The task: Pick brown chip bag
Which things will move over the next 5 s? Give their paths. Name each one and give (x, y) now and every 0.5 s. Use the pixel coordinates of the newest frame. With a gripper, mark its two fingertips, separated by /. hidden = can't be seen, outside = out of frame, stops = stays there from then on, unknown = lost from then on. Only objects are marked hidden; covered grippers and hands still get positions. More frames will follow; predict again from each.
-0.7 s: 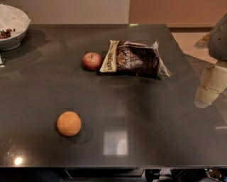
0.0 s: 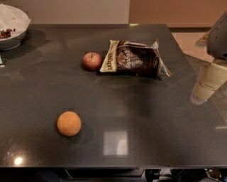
brown chip bag: (134, 59) (134, 59) (134, 59) (134, 59) (134, 59) (134, 59) (134, 59) (134, 60) (135, 58) (137, 53) (136, 47)
robot gripper: (197, 103)/(194, 98) (182, 88)/(180, 84) (168, 78)/(167, 74) (156, 71)/(156, 68) (149, 70)/(150, 65) (145, 70)/(146, 65) (143, 70)/(144, 65) (144, 69)/(144, 65) (147, 63)/(147, 60) (150, 55)/(150, 52) (152, 47)/(151, 44)

